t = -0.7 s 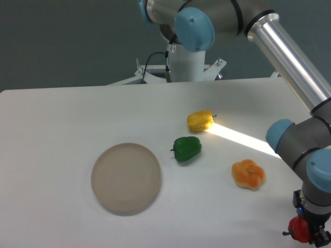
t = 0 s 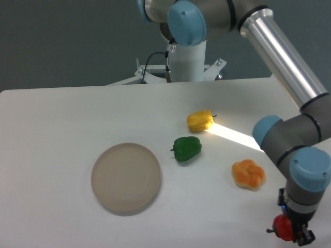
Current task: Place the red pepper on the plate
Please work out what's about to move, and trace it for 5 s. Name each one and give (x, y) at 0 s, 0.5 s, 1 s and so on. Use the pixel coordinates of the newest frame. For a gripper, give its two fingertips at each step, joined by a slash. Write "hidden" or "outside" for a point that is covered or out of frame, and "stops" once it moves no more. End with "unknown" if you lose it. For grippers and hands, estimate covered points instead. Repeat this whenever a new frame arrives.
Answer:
red pepper: (286, 227) (247, 207) (197, 186) (161, 177) (134, 173) (129, 174) (127, 175) stops
gripper: outside/(288, 235) (255, 238)/(243, 218) (195, 219)/(185, 201) (148, 211)/(137, 195) (124, 217)/(114, 202) (119, 217)/(109, 202) (118, 218)/(109, 204) (117, 219)/(107, 204) (117, 219)/(107, 203) (121, 223)/(105, 198) (133, 218)/(116, 192)

